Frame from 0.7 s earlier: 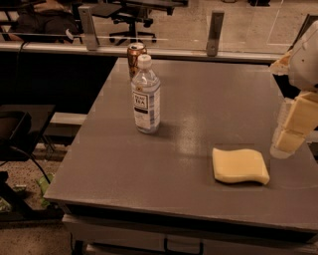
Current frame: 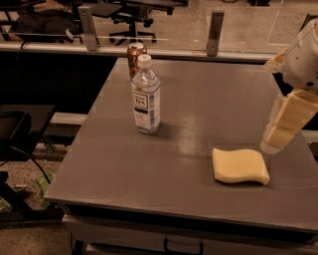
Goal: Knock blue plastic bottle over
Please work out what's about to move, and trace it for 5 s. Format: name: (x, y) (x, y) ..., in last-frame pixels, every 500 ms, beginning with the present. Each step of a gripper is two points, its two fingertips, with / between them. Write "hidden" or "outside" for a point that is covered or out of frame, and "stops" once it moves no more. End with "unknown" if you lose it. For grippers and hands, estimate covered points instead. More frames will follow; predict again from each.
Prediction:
clear plastic bottle with blue and white label: (146, 98) (146, 98) (146, 98) (146, 98) (146, 98) (146, 98) (146, 97) (148, 95) (155, 87) (160, 84) (164, 91)
robot gripper with yellow fingers: (268, 151)/(265, 136) (232, 140)/(232, 125) (197, 130)/(200, 116) (169, 123)/(173, 109) (149, 117)/(154, 103) (137, 113)/(144, 99) (133, 106)/(140, 96) (135, 99)/(141, 92) (144, 93)/(149, 86) (153, 92)/(157, 84) (159, 100)/(162, 92)

